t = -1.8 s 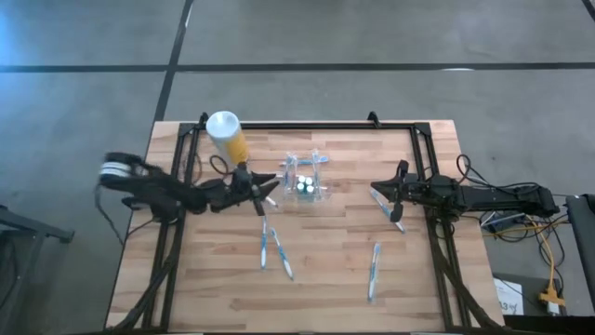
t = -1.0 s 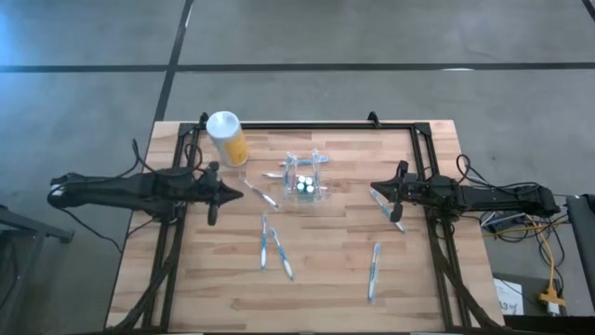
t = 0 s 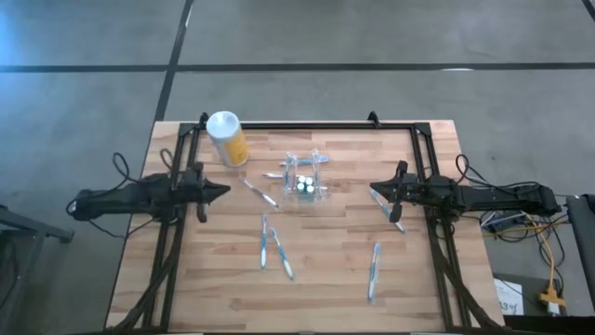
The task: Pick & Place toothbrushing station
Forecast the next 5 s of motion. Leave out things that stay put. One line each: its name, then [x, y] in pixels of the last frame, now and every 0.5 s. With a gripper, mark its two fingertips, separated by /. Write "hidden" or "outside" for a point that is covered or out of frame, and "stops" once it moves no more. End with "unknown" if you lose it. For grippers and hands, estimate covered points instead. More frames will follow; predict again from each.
blue and white toothbrush: [388, 211] [388, 211] [388, 211] [388, 211] [388, 211] [388, 211] [388, 211] [388, 211] [382, 211] [363, 207] [367, 201]
robot's left gripper: [229, 188]/[229, 188] [235, 201]/[235, 201] stops
robot's right gripper: [369, 185]/[369, 185] [369, 185]/[369, 184] [369, 186]/[369, 185] [370, 182]/[370, 181] [387, 185]/[387, 185] [381, 203]/[387, 197] [379, 210]/[387, 200] [382, 213]/[388, 205] [380, 213]/[381, 212] [355, 208]/[355, 207] [365, 203]/[365, 202]

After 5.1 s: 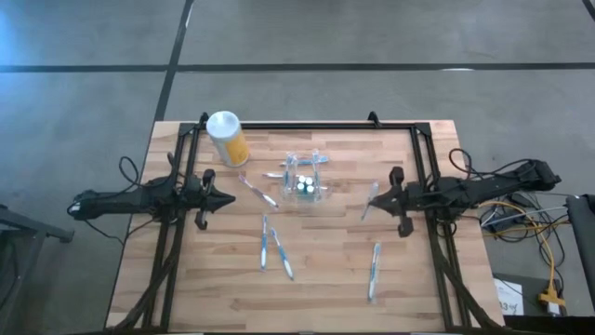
blue and white toothbrush: [369, 200] [371, 204] [369, 195] [333, 180] [321, 172] [321, 175] [322, 177] [326, 177] [329, 175] stops
robot's right gripper: [369, 202]/[369, 201] [371, 206]/[371, 205] [371, 196]/[371, 195] [335, 182]/[335, 182] [319, 173]/[319, 173] [320, 176]/[320, 176] [320, 180]/[320, 180] [319, 180]/[323, 174] [338, 181]/[341, 172] [367, 184]/[368, 182] [369, 188]/[369, 188]

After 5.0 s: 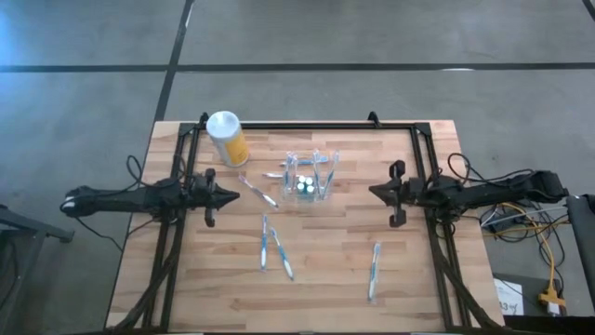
blue and white toothbrush: [263, 243] [263, 243] [263, 243] [263, 243] [263, 243] [263, 242] [263, 240] [258, 232] [252, 223] [249, 215] [232, 203]
robot's left gripper: [240, 198]/[240, 198] [240, 200]/[240, 200] [244, 197]/[244, 197] [260, 222]/[261, 224] [257, 228]/[268, 237] [257, 231]/[270, 240] [258, 232]/[264, 237] [260, 224]/[260, 225] [257, 212]/[257, 213] [250, 213]/[250, 213] [236, 206]/[236, 206]

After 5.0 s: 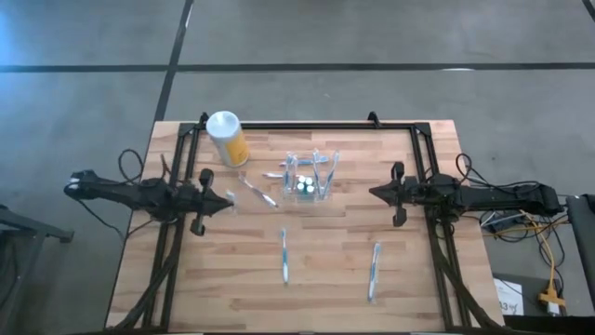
blue and white toothbrush: [232, 203] [230, 205] [251, 190] [272, 175] [280, 173] [286, 173] [291, 174] stops
robot's left gripper: [236, 206]/[236, 206] [233, 208]/[233, 208] [236, 188]/[236, 188] [269, 176]/[269, 176] [287, 165]/[287, 165] [291, 170]/[291, 170] [292, 174]/[292, 174] [292, 174]/[293, 176] [289, 174]/[291, 177] [253, 177]/[253, 179] [235, 195]/[235, 196]
robot's right gripper: [369, 191]/[369, 191] [370, 189]/[370, 189] [371, 181]/[371, 181] stops

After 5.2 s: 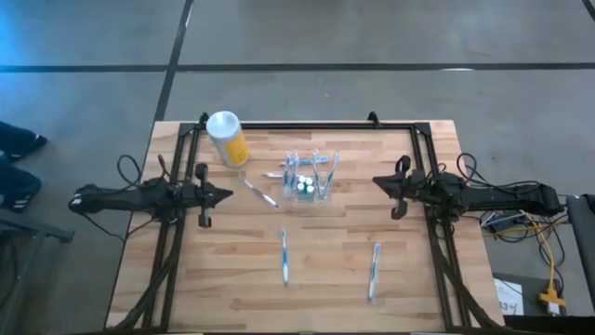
blue and white toothbrush: [374, 273] [374, 273] [374, 273] [374, 273] [374, 273] [373, 273] [370, 270] [358, 253] [356, 219] [363, 206] [367, 195]
robot's left gripper: [234, 194]/[234, 194] [236, 199]/[236, 200] [237, 201]/[237, 202] [236, 206]/[236, 207] [237, 206]/[236, 207] [236, 209]/[236, 209] [237, 209]/[236, 210] [237, 209]/[236, 209] [237, 208]/[236, 209] [237, 203]/[237, 204] [237, 202]/[237, 203]
robot's right gripper: [372, 179]/[372, 179] [375, 178]/[375, 178] [373, 216]/[373, 216] [364, 260]/[372, 255] [369, 270]/[383, 261] [367, 271]/[380, 264] [372, 270]/[374, 269] [358, 254]/[358, 253] [352, 220]/[352, 220] [364, 206]/[364, 206] [371, 202]/[371, 202]

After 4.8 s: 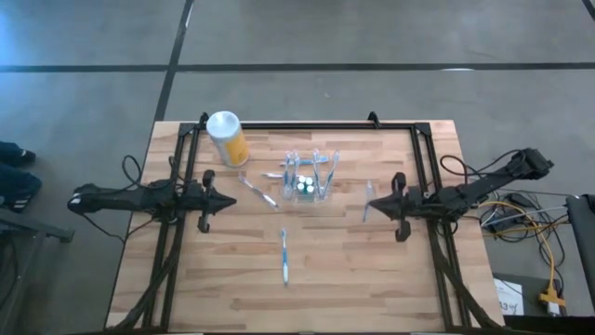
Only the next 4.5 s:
blue and white toothbrush: [367, 201] [366, 187] [352, 180] [335, 175] [321, 171] [320, 174] stops
robot's right gripper: [370, 203]/[370, 203] [371, 190]/[371, 190] [343, 170]/[343, 170] [324, 165]/[324, 165] [319, 172]/[319, 172] [319, 179]/[319, 179] [318, 182]/[319, 182] [318, 182]/[323, 176] [344, 181]/[345, 178] [370, 177]/[370, 177]

